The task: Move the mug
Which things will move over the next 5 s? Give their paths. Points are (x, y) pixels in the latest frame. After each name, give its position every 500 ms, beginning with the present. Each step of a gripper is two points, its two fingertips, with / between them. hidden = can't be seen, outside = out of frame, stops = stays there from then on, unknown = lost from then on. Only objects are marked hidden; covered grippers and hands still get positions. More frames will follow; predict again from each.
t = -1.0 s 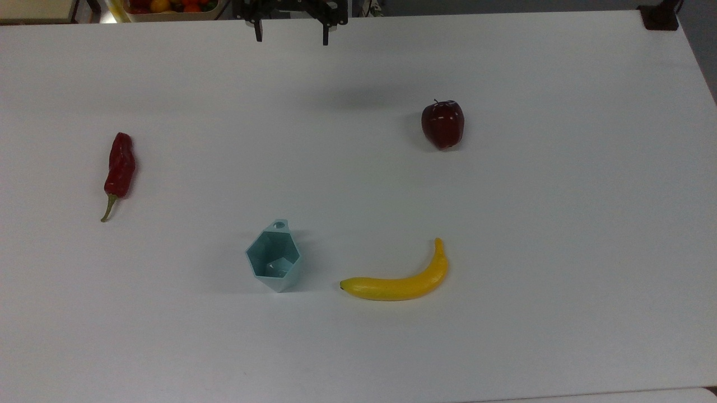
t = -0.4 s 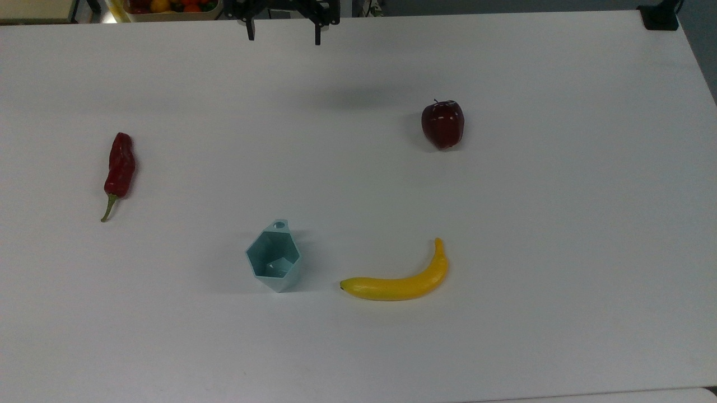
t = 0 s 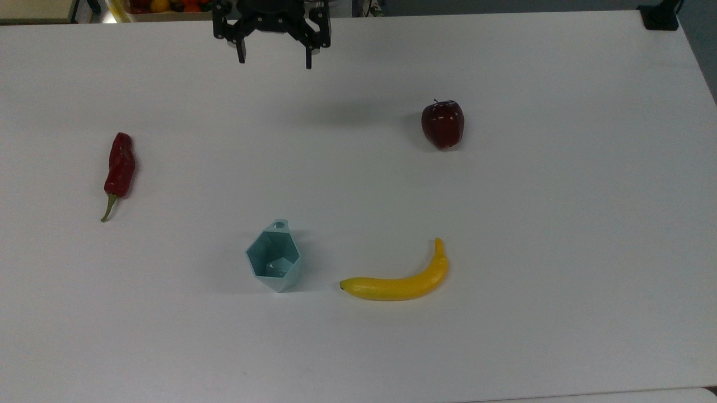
light blue hexagonal mug: (274, 257) (274, 257) (274, 257) (274, 257) (275, 257) (276, 257) (270, 239) (269, 164) (289, 140) stops
gripper: (245, 59)/(305, 63) (244, 142)/(302, 146) (252, 210)/(307, 214) (258, 221)/(308, 228) (270, 233)/(298, 237) (279, 236)/(293, 238) (272, 219)/(287, 221) (271, 141)/(286, 143) (287, 118)/(300, 119) (293, 123)/(306, 124) (283, 109)/(319, 112)

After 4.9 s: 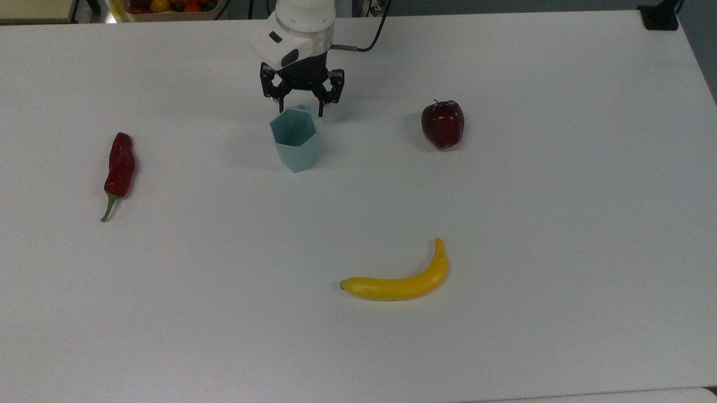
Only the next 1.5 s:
gripper: (284, 113)/(318, 115) (282, 69)/(333, 75) (287, 15)/(347, 20) outside

